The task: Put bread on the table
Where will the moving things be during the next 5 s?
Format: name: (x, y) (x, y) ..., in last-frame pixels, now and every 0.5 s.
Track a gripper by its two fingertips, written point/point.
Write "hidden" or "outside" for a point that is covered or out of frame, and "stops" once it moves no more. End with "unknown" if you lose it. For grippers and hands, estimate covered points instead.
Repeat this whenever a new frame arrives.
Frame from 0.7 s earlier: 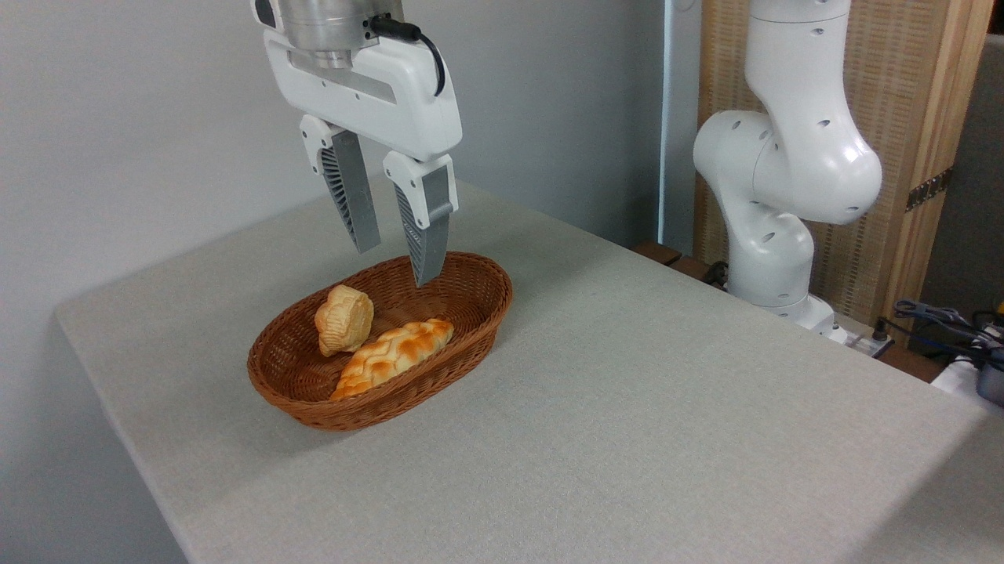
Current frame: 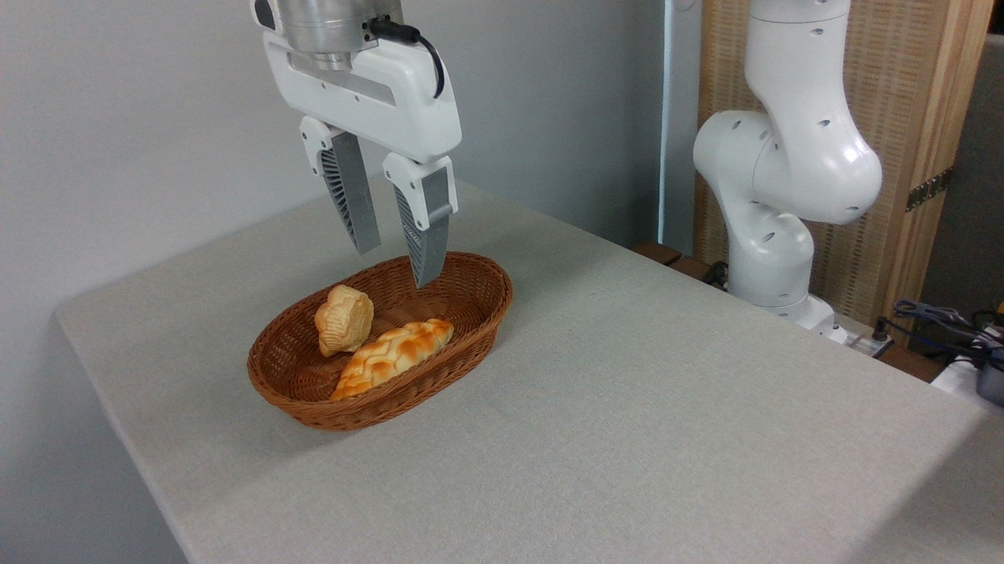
round knotted bread roll: (344, 320) (344, 320) (344, 320) (344, 320) (344, 320) (345, 320) (346, 321) (343, 320) (339, 318) (338, 334) (365, 381)
robot gripper: (369, 249)/(425, 284) (364, 253)/(419, 288) (359, 257)/(413, 293) (350, 276)/(386, 312) (329, 268)/(364, 309) (332, 284)/(361, 321) (334, 299)/(358, 334) (331, 301)/(350, 329) (326, 299)/(340, 320) (325, 309)/(344, 333) (350, 353)/(375, 382)

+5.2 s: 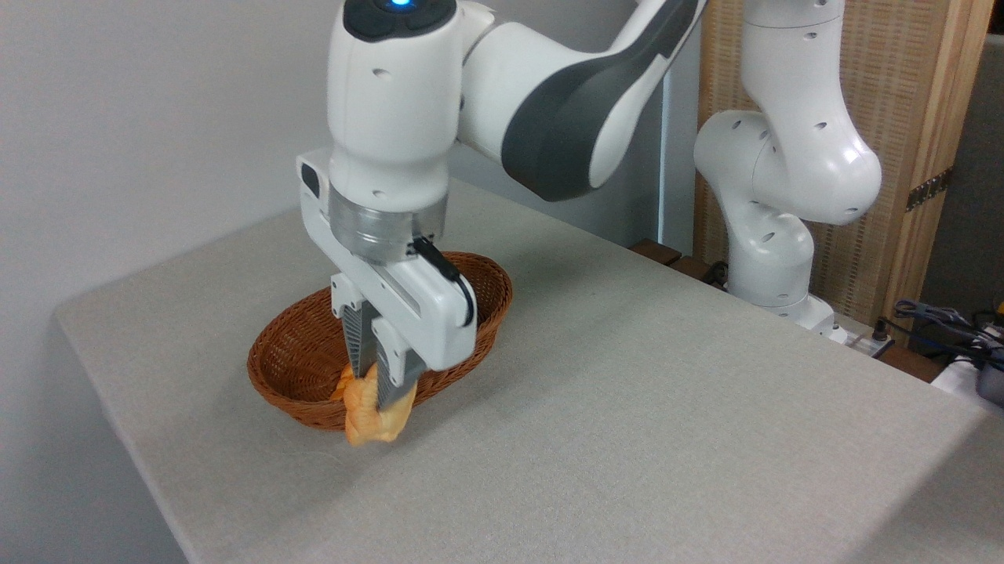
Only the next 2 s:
round knotted bread roll: (378, 404) (421, 443) (479, 495) (488, 500) (488, 500)
robot gripper: (362, 376)/(389, 407) (390, 400)/(423, 438) (384, 395)/(438, 451) (362, 288)/(422, 334) (348, 243)/(400, 279)

